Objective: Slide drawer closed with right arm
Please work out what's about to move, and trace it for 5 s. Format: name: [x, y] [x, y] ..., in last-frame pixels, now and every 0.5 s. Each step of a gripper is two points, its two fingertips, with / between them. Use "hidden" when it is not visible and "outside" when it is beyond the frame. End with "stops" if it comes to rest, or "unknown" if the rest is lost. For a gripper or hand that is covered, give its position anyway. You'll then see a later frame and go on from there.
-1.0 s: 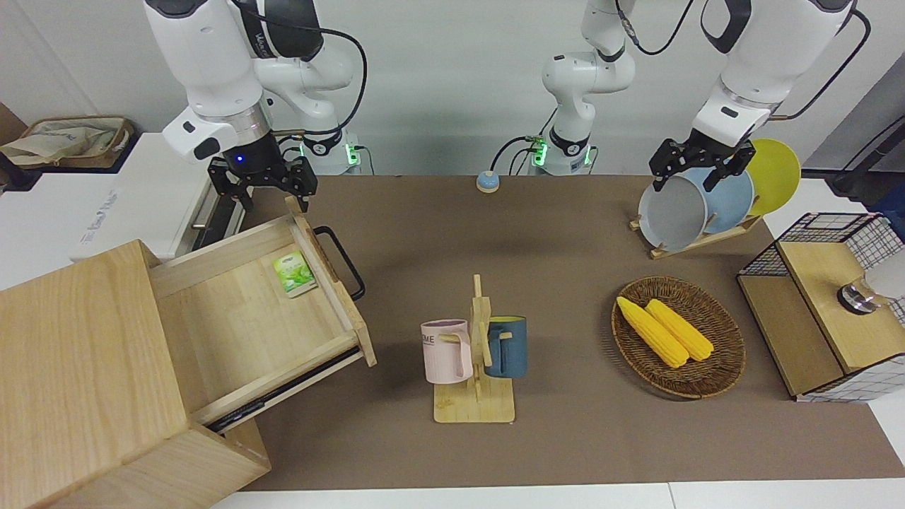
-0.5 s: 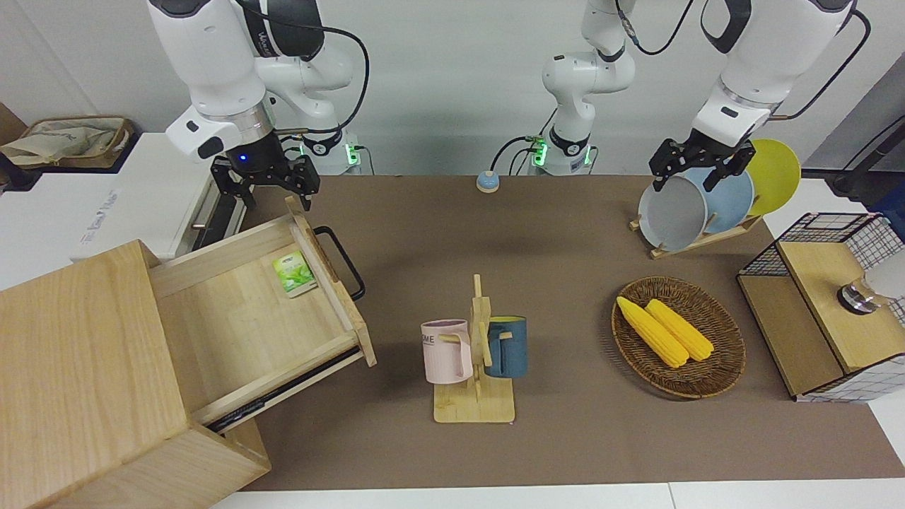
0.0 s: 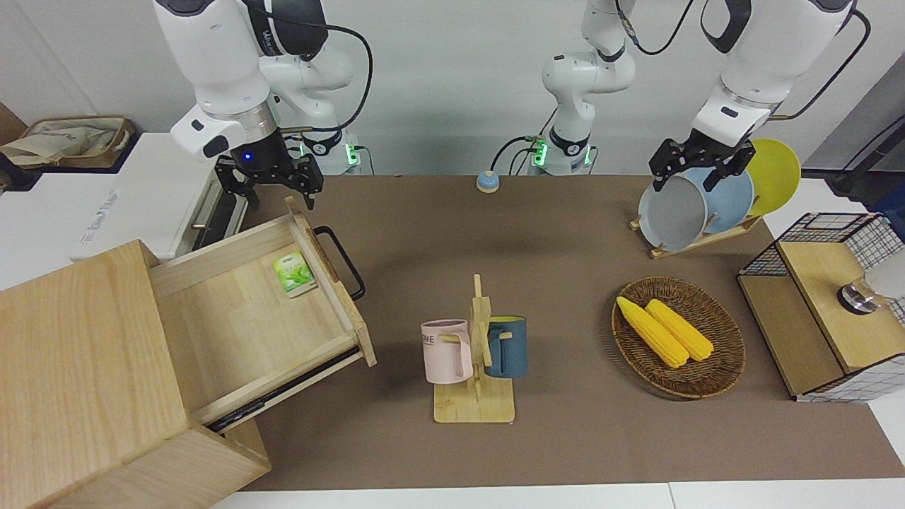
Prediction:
wooden drawer with black handle: [257, 314] [257, 314] [257, 314] [257, 314] [257, 314] [257, 314] [257, 314] [256, 314] [250, 318] [227, 329] [196, 345]
small green packet: [294, 273] [294, 273] [294, 273] [294, 273] [294, 273] [294, 273] [294, 273] [293, 273] [286, 277] [262, 288] [238, 298]
robot's right gripper: [260, 208]/[309, 207] [281, 211]/[292, 210] [285, 207]/[285, 207] [291, 187]/[292, 187] [345, 178]/[346, 178] [382, 209]/[383, 209] [383, 244]/[384, 244] [373, 261]/[373, 261] [354, 276]/[354, 276] [332, 285]/[332, 285] [300, 297]/[301, 297]

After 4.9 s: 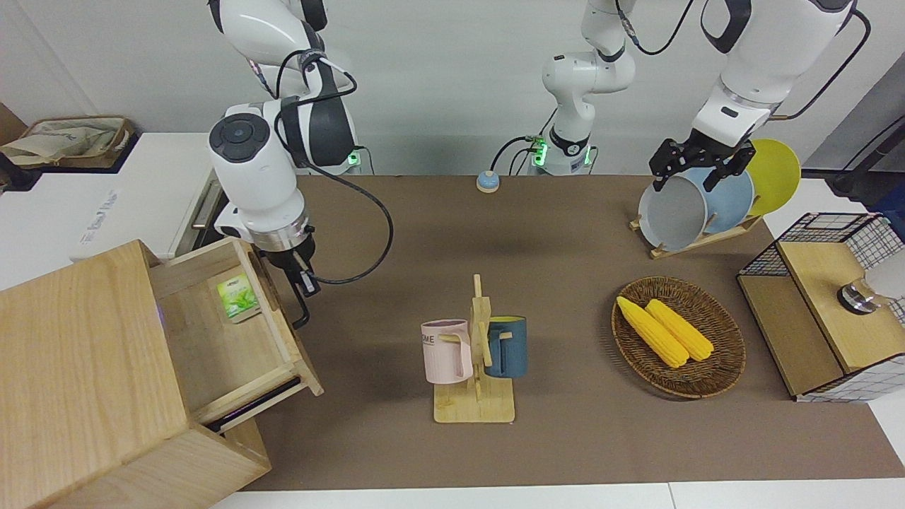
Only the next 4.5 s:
wooden drawer with black handle: [205, 341] [173, 357] [140, 373] [123, 381] [116, 385] stops
robot's right gripper: [310, 294]/[310, 294] [274, 304]/[274, 304] [248, 317]/[248, 317] [229, 322]/[229, 323] [228, 323]/[228, 323] [237, 324]/[237, 324] [286, 294]/[286, 294] [300, 240]/[300, 240] [285, 223]/[286, 223] [261, 221]/[298, 222]

